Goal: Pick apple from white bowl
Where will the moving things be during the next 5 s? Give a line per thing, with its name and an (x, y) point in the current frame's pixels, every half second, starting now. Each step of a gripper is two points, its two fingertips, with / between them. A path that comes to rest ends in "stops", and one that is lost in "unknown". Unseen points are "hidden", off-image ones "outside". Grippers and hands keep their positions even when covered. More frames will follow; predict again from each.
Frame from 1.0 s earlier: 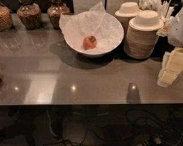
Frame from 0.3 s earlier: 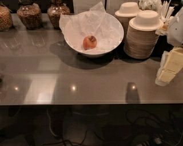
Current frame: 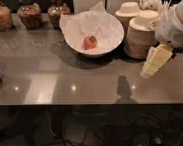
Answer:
robot gripper with yellow fingers: (146, 77)/(143, 74) (127, 63)/(125, 60) (112, 52)/(110, 50) (100, 48)/(98, 45) (97, 47)/(95, 44) (96, 46)/(94, 44) (93, 45)/(91, 42) (90, 45)/(89, 42) (88, 48)/(88, 44) (86, 50)/(88, 42) (85, 50)/(88, 41)

